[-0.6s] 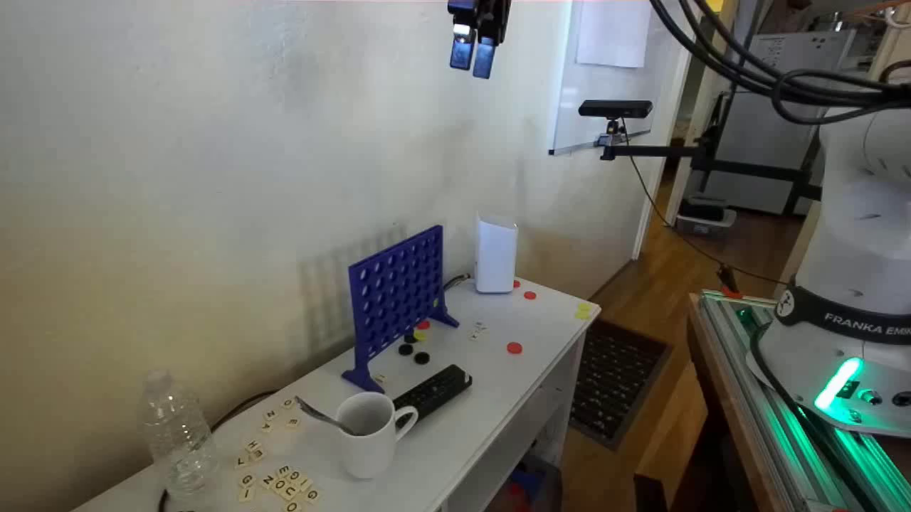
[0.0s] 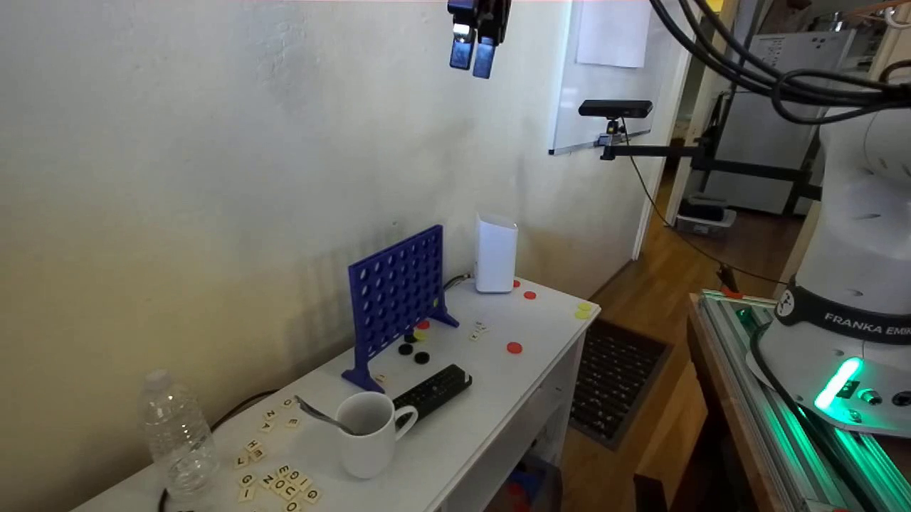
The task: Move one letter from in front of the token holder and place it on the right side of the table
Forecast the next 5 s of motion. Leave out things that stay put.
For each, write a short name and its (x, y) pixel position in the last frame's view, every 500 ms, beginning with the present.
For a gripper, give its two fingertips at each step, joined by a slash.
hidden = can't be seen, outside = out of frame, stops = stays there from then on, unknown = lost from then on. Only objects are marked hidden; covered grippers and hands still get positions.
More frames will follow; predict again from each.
gripper: (479, 76)/(458, 68) (472, 151)/(446, 151) (518, 246)/(495, 257) (524, 249)/(500, 260) (545, 266)/(522, 275) (512, 281)/(505, 284) (491, 300)/(491, 300) (485, 302)/(485, 302) (477, 315)/(477, 315) (469, 321)/(469, 321) (473, 327)/(473, 328)

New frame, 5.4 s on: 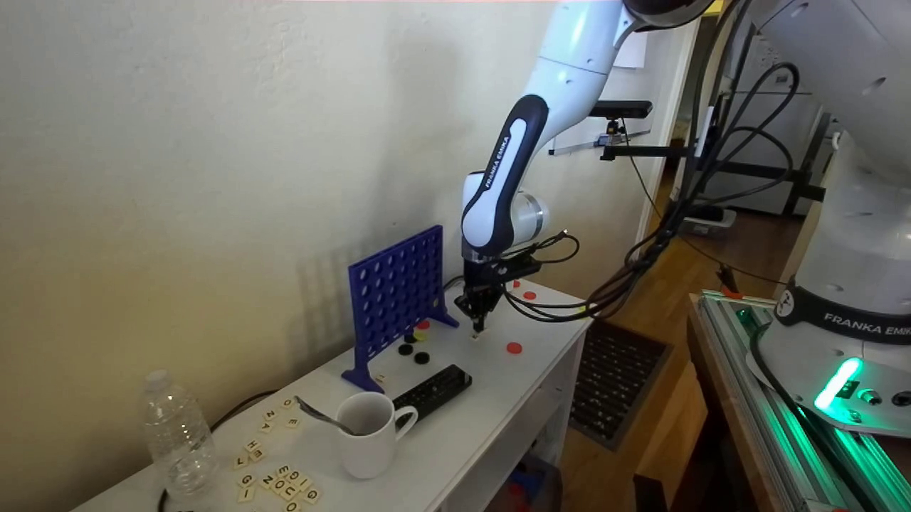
small cream letter tile: (477, 331) (477, 331) (476, 335) (485, 338) (499, 341) (510, 341) (515, 330) (527, 317) stops
gripper: (479, 330)/(478, 330) (477, 330)/(477, 330) (476, 335)/(475, 335) (479, 339)/(478, 339) (496, 343)/(496, 343) (511, 341)/(510, 341) (513, 331)/(513, 331) (528, 317)/(528, 317) (541, 310)/(534, 308) (558, 301)/(531, 295) (550, 283)/(513, 281)

